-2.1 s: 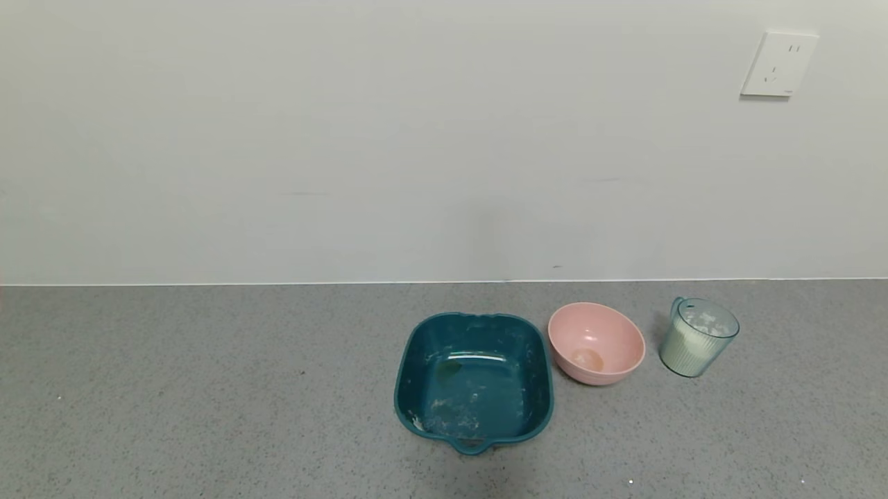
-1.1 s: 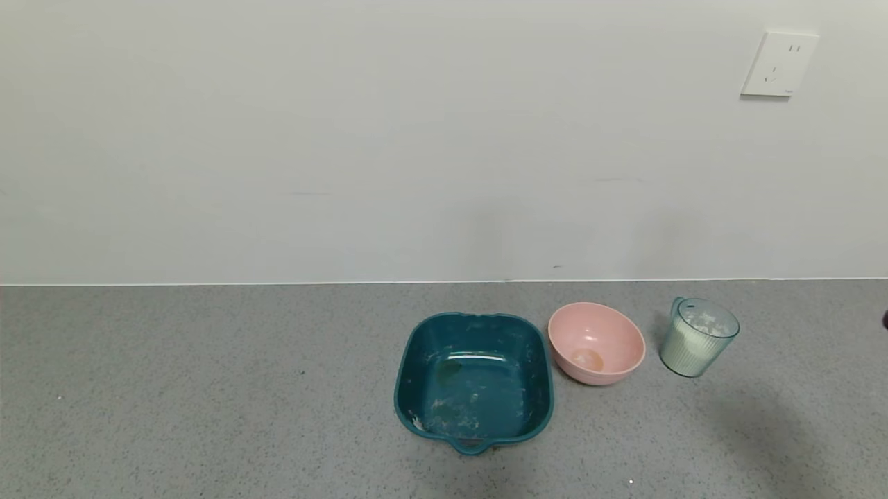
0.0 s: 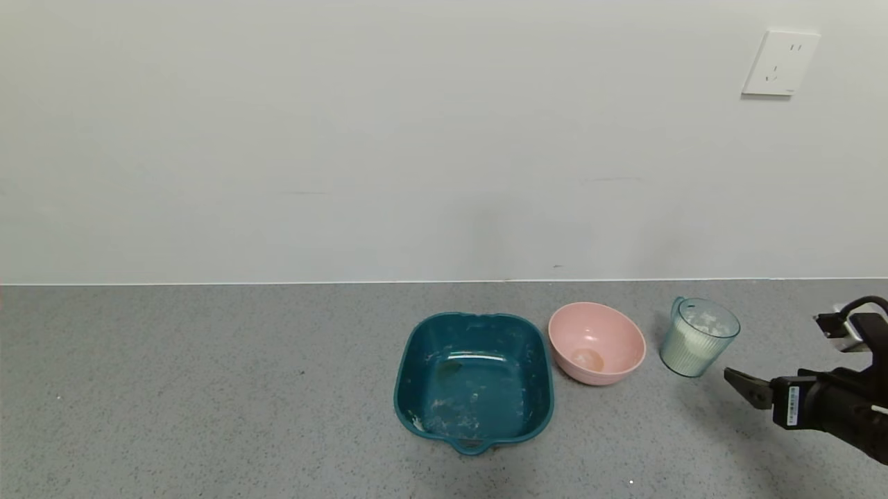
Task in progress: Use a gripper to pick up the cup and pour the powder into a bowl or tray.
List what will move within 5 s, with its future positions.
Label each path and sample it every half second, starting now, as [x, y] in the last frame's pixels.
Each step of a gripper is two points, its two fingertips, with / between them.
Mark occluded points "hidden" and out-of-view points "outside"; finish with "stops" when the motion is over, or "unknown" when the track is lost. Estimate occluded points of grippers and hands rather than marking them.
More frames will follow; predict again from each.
robot's right gripper: [731, 373]/[802, 373] [701, 370]/[765, 370] [683, 365]/[742, 365] [673, 359]/[729, 360] [668, 350]/[723, 350] [664, 345]/[718, 344] [663, 342]/[716, 341] [668, 341]/[709, 341] [667, 342]/[709, 342] [669, 342]/[711, 341] [676, 333]/[720, 330]

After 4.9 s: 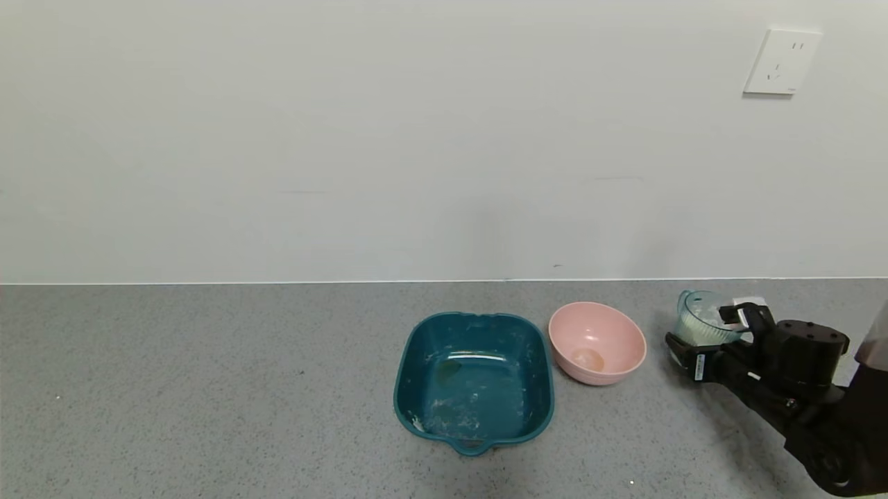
clear teal cup with powder: [705, 330] [713, 310] [708, 288] [704, 283] [698, 282] [682, 279] [656, 278] [642, 281] [640, 286] [640, 288] [646, 290]
robot's right gripper: [674, 336]/[717, 334] [681, 320]/[727, 312] [678, 298]/[723, 282] [684, 309]/[725, 282] [691, 307]/[727, 274] [676, 302]/[708, 267] [656, 300]/[679, 261] [652, 300]/[665, 259] [647, 303]/[654, 261] [654, 300]/[654, 259] [659, 300]/[654, 259]

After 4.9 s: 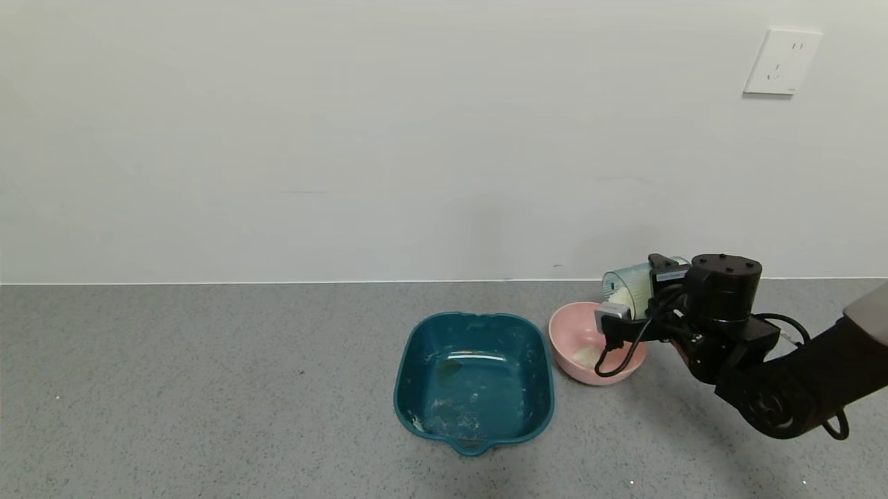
clear teal cup with powder: [645, 288] [649, 299] [647, 299] [644, 298] [642, 299] [641, 303] [651, 309] [658, 312] [681, 295] [698, 291] [699, 286]
robot's right gripper: [659, 299]/[655, 258] [663, 310]/[654, 269] [663, 309]/[650, 270] [661, 306]/[646, 267] [660, 308]/[645, 270] [659, 312]/[647, 273] [662, 320]/[659, 278] [668, 331]/[684, 289] [677, 319]/[716, 287] [680, 312]/[734, 298] [666, 296]/[719, 296]

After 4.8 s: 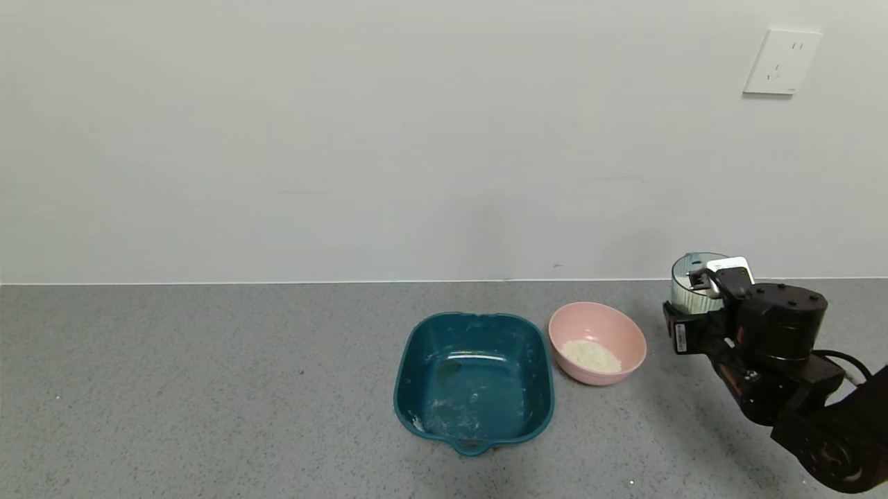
clear teal cup with powder: [699, 290] [698, 281] [696, 282] [690, 293] [686, 301] [688, 306] stops
robot's right gripper: [672, 305]/[727, 300] [666, 288]/[717, 291] [673, 285]/[721, 291] [666, 295]/[710, 302] [663, 304]/[706, 310] [660, 308]/[708, 314] [657, 313]/[711, 320] [663, 317]/[721, 322] [688, 328]/[755, 329] [726, 352]/[803, 346] [832, 413]/outside

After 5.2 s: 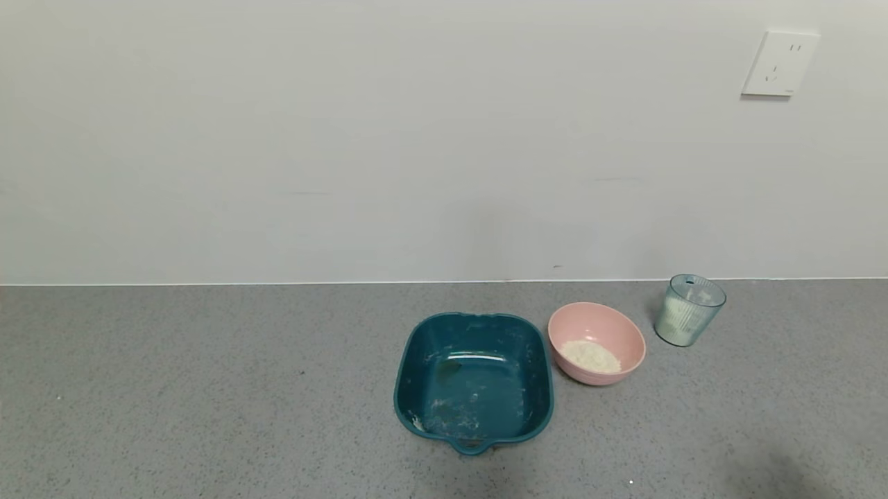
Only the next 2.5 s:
robot's right gripper: outside outside outside outside outside/[843, 432] outside

